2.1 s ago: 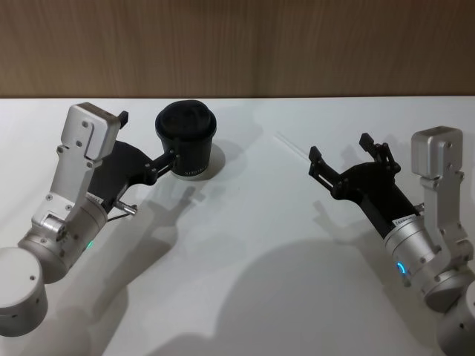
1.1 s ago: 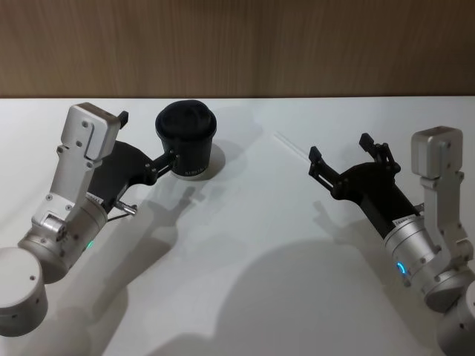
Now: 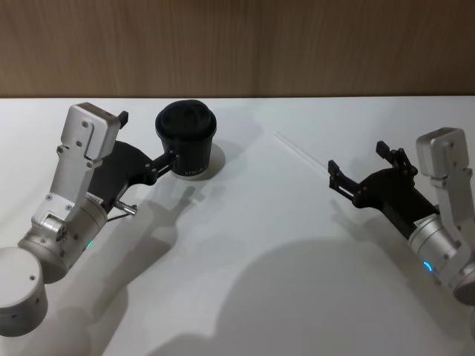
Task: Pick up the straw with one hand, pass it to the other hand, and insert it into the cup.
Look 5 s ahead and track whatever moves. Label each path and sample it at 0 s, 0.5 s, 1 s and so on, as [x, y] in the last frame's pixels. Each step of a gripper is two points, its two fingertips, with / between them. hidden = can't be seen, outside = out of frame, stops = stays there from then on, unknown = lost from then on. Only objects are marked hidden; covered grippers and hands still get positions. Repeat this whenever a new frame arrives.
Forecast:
translucent white straw: [321, 165] [321, 165] [321, 165] [321, 165] [321, 165] [321, 165] [321, 165] [321, 165] [325, 159] [330, 153] [330, 117]
robot's right gripper: [333, 164]/[380, 145] [330, 172]/[372, 152] [339, 171]/[380, 155] [338, 176]/[378, 160] [331, 188]/[368, 169] [332, 190]/[369, 171] [333, 191]/[369, 174] [339, 191]/[359, 181] [347, 191]/[351, 189] [351, 187]/[352, 186] [358, 153]/[359, 153]

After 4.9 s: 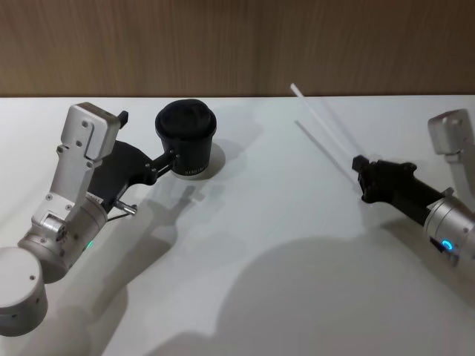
translucent white straw: [330, 129] [331, 71] [326, 29] [312, 33] [297, 41] [283, 49] [275, 49] [271, 50] stops
robot's left gripper: [126, 114]/[175, 140] [126, 111]/[176, 137] [131, 93]/[182, 121] [140, 82]/[189, 111] [154, 76]/[196, 104] [175, 50]/[208, 77] [189, 26]/[219, 47] [205, 15]/[231, 26] [227, 8]/[250, 9] [239, 3]/[261, 0] outside
robot's right gripper: [356, 162]/[358, 161] [360, 114]/[362, 113] [349, 70]/[351, 68] [332, 63]/[334, 62] [316, 69]/[318, 68] [303, 78]/[305, 77] [297, 84]/[299, 83] [295, 85]/[297, 84] stops

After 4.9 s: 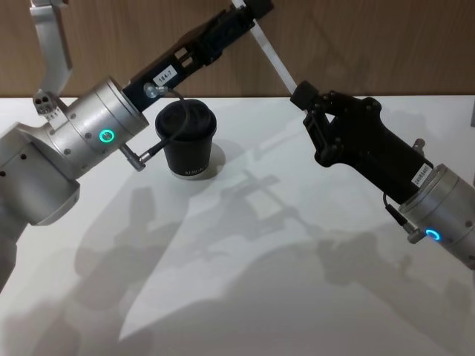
translucent white straw: [269, 51] [269, 51] [267, 52] [262, 52] [247, 55] [216, 55] [190, 47] [173, 47] [162, 49] [155, 52] [156, 54]
robot's left gripper: [249, 1]/outside outside outside outside [240, 3]/[242, 3] [214, 5]/[215, 6] [191, 3]/[193, 4] [176, 7]/[178, 8] [164, 10]/[166, 11] [159, 18]/[161, 20] [161, 24]/[163, 25]
robot's right gripper: [297, 88]/[299, 87] [298, 89]/[299, 88] [298, 89]/[299, 88] [286, 93]/[303, 79] [275, 101]/[313, 71] stops

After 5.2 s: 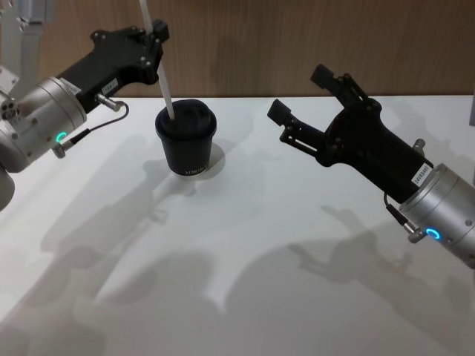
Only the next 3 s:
translucent white straw: [157, 55] [159, 59] [163, 65] [165, 87] [164, 98] stops
robot's left gripper: [162, 25]/[164, 26] [164, 30]/[166, 31] [169, 41]/[171, 42] [166, 49]/[183, 57] [147, 56]/[186, 74] [140, 86]/[185, 107] [134, 110]/[179, 130]
robot's right gripper: [273, 104]/[316, 69] [273, 104]/[316, 69] [273, 104]/[316, 69] [273, 104]/[316, 70] [273, 104]/[316, 70] [265, 120]/[307, 87] [247, 140]/[288, 107]

